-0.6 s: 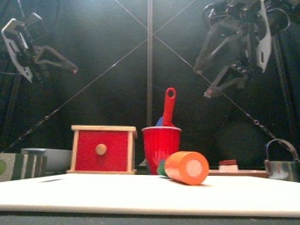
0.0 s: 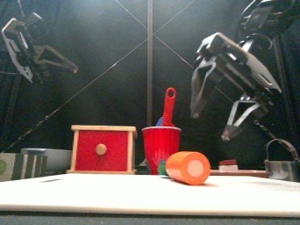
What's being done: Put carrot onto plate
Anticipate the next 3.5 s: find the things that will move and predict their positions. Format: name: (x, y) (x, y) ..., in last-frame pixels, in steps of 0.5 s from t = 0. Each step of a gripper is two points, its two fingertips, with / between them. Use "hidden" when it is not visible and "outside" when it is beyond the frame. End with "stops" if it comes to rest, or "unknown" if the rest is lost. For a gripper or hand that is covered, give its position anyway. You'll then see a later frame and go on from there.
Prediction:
orange toy carrot: (185, 168) (182, 168) (185, 161) (211, 130) (257, 139) (264, 162) (264, 167) (265, 167)
left gripper: (76, 70)/(75, 71) (74, 74)/(72, 75) (72, 77)/(70, 78) (72, 77)/(70, 78) (75, 73)/(73, 74) (77, 69)/(75, 70) (78, 67)/(76, 68) (78, 66)/(76, 67)
right gripper: (195, 116)/(225, 139) (173, 144)/(213, 158) (162, 159)/(206, 166) (192, 130)/(219, 133) (242, 138)/(262, 140) (250, 156)/(274, 160) (231, 136)/(252, 145) (215, 89)/(224, 108)

